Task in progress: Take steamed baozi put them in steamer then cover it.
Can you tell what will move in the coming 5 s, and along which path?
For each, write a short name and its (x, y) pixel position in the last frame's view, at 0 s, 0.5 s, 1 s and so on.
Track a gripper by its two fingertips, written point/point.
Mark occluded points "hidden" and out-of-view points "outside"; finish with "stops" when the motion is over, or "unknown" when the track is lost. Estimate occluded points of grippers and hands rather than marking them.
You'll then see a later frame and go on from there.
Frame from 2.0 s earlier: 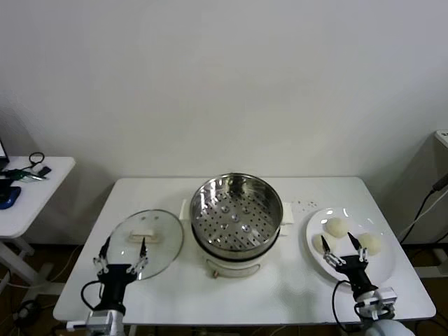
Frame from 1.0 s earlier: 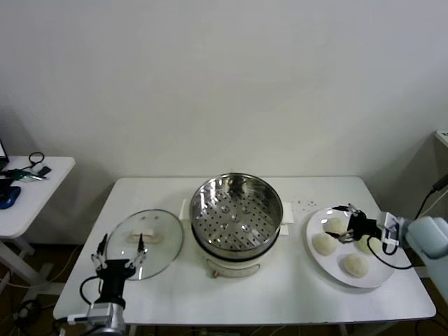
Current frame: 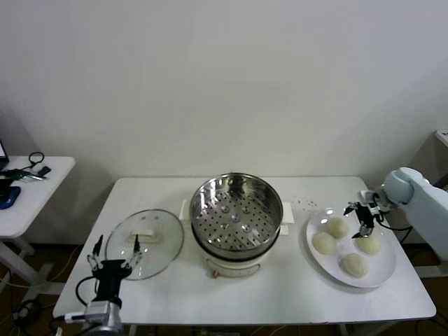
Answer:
white baozi: (337, 227) (337, 227) (337, 227) (333, 218) (311, 185) (271, 171) (259, 181) (247, 191) (237, 199) stops
robot's right gripper: (343, 216)/(351, 239) (335, 217)/(343, 239) (337, 220)/(343, 239) (331, 204)/(340, 222) (292, 168)/(308, 183) (244, 175)/(265, 182) (229, 195)/(250, 196) (227, 200)/(248, 199) (226, 195)/(251, 196) (246, 176)/(270, 187) (303, 182)/(317, 206)

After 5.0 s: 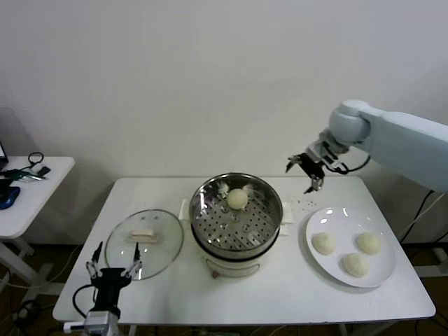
white baozi: (324, 244) (324, 244) (324, 244) (324, 243) (321, 237) (312, 209) (294, 184) (248, 181) (222, 201) (215, 216) (214, 220)
robot's left gripper: (101, 241)/(135, 241) (96, 241)/(132, 240) (95, 242)/(131, 241) (96, 242)/(131, 241) (96, 243)/(131, 242) (98, 243)/(133, 243) (109, 242)/(144, 244) (116, 239)/(150, 242) (115, 237)/(150, 240) stops
robot's right gripper: (303, 182)/(317, 206) (327, 216)/(337, 240) (329, 232)/(337, 256) (323, 233)/(330, 256) (323, 235)/(329, 254) (320, 207)/(325, 226) (282, 169)/(286, 188) (242, 176)/(244, 196) (220, 199)/(223, 219) (217, 207)/(221, 230) (225, 198)/(230, 222)

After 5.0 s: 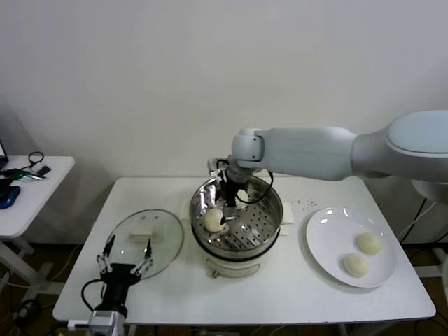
white baozi: (356, 265) (356, 265) (356, 265) (356, 265) (355, 265) (355, 264) (352, 254) (335, 213) (290, 183) (250, 211) (241, 237)
robot's left gripper: (114, 235)/(148, 238) (114, 239)/(148, 242) (109, 244)/(143, 247) (107, 248)/(142, 251) (108, 249)/(142, 251) (107, 249)/(141, 252) (107, 249)/(142, 251) (108, 251)/(142, 254) (109, 250)/(143, 254) (107, 254)/(141, 257) (106, 253)/(141, 256)
robot's right gripper: (225, 198)/(230, 222) (271, 191)/(279, 216) (326, 218)/(337, 244) (352, 247)/(366, 273) (356, 254)/(369, 280) (352, 256)/(364, 279) (349, 248)/(361, 268) (320, 199)/(340, 214) (271, 185)/(295, 190) (237, 219)/(262, 218) (230, 241)/(255, 237)

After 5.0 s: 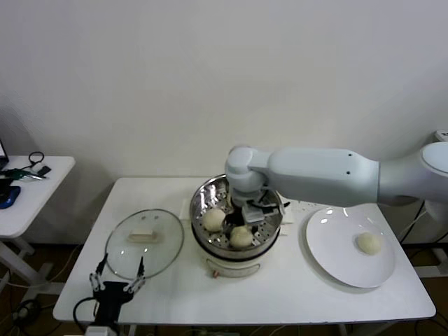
white baozi: (369, 244) (369, 244) (369, 244) (369, 244) (369, 244) (369, 244) (369, 241) (368, 239) (361, 229) (324, 193) (282, 180)
robot's left gripper: (106, 253)/(141, 256) (107, 253)/(141, 255) (107, 250)/(142, 253) (108, 250)/(142, 253) (107, 251)/(141, 253) (106, 252)/(141, 254) (108, 251)/(143, 254) (109, 251)/(143, 254) (112, 250)/(146, 254) (121, 250)/(154, 255) (125, 248)/(159, 253)
robot's right gripper: (230, 241)/(255, 237) (227, 239)/(255, 235) (240, 202)/(268, 210) (293, 180)/(307, 204) (346, 209)/(356, 234) (367, 228)/(378, 252) (368, 232)/(379, 255) (368, 236)/(378, 256) (361, 219)/(367, 239) (317, 178)/(321, 198) (279, 175)/(282, 195)

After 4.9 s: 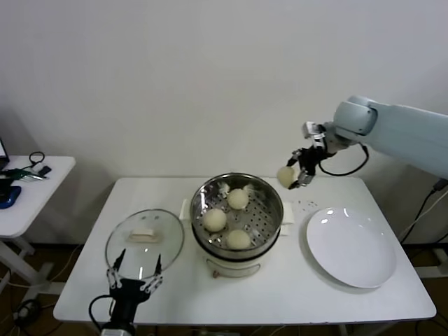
white baozi: (287, 176) (263, 197) (259, 213) (258, 217) stops
robot's left gripper: (125, 248)/(158, 253) (125, 244)/(159, 249) (126, 241)/(160, 246) (127, 238)/(161, 243) (127, 239)/(161, 244) (120, 237)/(154, 242) (118, 233)/(152, 237) (111, 227)/(145, 233) (116, 224)/(141, 239) (135, 230)/(146, 247) (146, 226)/(149, 243)
robot's right gripper: (285, 172)/(288, 192) (265, 192)/(268, 212) (261, 206)/(265, 226) (260, 202)/(264, 225) (259, 193)/(264, 216) (262, 177)/(261, 203) (279, 159)/(266, 182) (303, 159)/(282, 174) (332, 184)/(308, 191) (344, 205)/(318, 211) (344, 210)/(319, 216)

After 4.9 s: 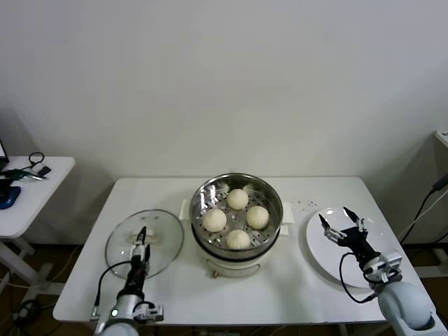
glass lid with cream handle: (144, 244) (144, 244) (144, 244) (143, 244) (133, 242) (114, 240) (109, 225) (143, 210) (195, 204) (229, 207) (237, 211)
robot's left gripper: (145, 227)/(150, 244) (141, 219)/(144, 236) (140, 212)/(143, 228) (143, 216)/(144, 224) (136, 217)/(136, 219) (114, 213)/(114, 215) (99, 196)/(100, 198) (138, 177)/(138, 179) (192, 173)/(192, 175) (228, 176)/(228, 178) (236, 179)/(236, 181)
robot's right gripper: (344, 209)/(319, 216) (343, 211)/(318, 218) (341, 212)/(317, 220) (340, 213)/(316, 221) (339, 210)/(314, 218) (343, 206)/(318, 214) (339, 205)/(315, 214) (335, 203)/(311, 212) (340, 204)/(316, 212) (348, 207)/(324, 214) (351, 207)/(326, 214)

